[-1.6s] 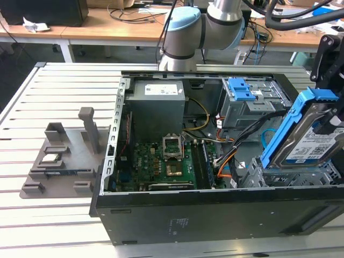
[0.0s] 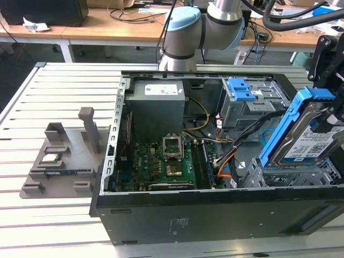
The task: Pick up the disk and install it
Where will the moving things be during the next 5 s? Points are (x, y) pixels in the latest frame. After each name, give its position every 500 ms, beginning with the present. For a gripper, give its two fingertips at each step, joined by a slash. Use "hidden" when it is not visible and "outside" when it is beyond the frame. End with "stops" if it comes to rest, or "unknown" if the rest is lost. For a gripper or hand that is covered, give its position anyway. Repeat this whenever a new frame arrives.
hard drive in blue caddy: (304, 130) (302, 131) (300, 134) (295, 140) (291, 146) (287, 152) (285, 157) (283, 163) (281, 168) (279, 173) (279, 173)
black two-finger gripper: (314, 130)/(310, 120) (313, 131)/(308, 123) (310, 134)/(305, 125) (305, 140)/(301, 132) (300, 146)/(296, 138) (297, 150)/(293, 141) (296, 152)/(291, 142) (295, 153)/(290, 142) stops

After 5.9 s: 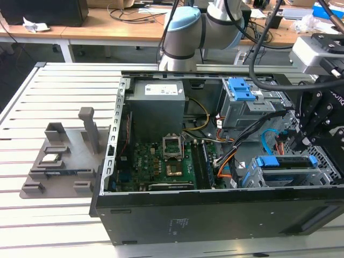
black two-finger gripper: (295, 150)/(290, 140) (296, 143)/(291, 135) (294, 138)/(289, 131) (293, 136)/(288, 130) (291, 136)/(286, 130) (289, 137)/(285, 132) (287, 138)/(283, 133) (285, 140)/(281, 134) (285, 141)/(281, 136) (287, 143)/(283, 137) (289, 144)/(286, 139)

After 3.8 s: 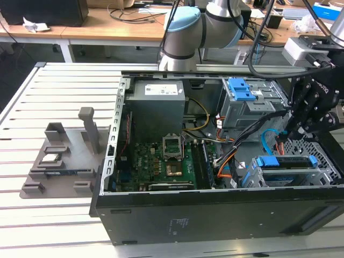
power cable with black connector: (281, 144) (281, 144) (282, 145) (283, 145) (286, 147) (289, 149) (292, 152) stops
black two-finger gripper: (284, 140)/(280, 135) (286, 142)/(282, 137) (288, 144)/(285, 138) (291, 145)/(287, 140) (293, 149)/(289, 144) (295, 154)/(291, 148) (297, 158)/(293, 153) (297, 159)/(293, 154) (297, 159)/(293, 153) (300, 157)/(296, 149) (304, 149)/(300, 142)

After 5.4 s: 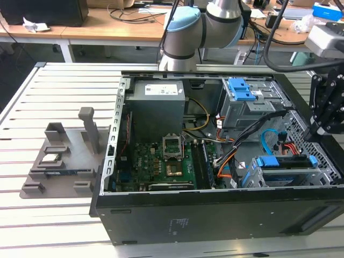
black two-finger gripper: (309, 141)/(304, 135) (309, 141)/(305, 135) (310, 141)/(305, 135) (310, 141)/(305, 134) (310, 141)/(304, 129) (306, 139)/(300, 126) (301, 137)/(294, 125) (295, 134)/(288, 123) (290, 135)/(284, 124) (286, 139)/(280, 128) (283, 141)/(277, 130)

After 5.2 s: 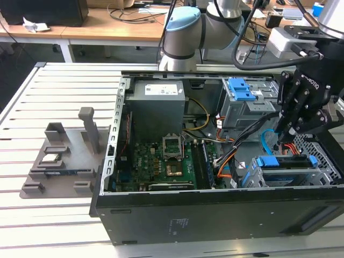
blue SATA data cable: (272, 140) (272, 140) (273, 139) (274, 141) (276, 142) (277, 144) stops
black two-finger gripper: (282, 142)/(275, 131) (281, 141)/(276, 132) (280, 141)/(276, 134) (282, 145)/(279, 138) (285, 150)/(281, 143) (287, 154)/(283, 148) (289, 157)/(285, 151) stops

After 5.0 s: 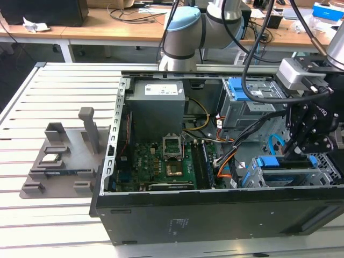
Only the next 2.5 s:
black two-finger gripper: (287, 159)/(283, 153) (286, 161)/(282, 154) (288, 157)/(284, 150) (292, 148)/(288, 141) (297, 139)/(292, 133) (300, 131)/(296, 126)

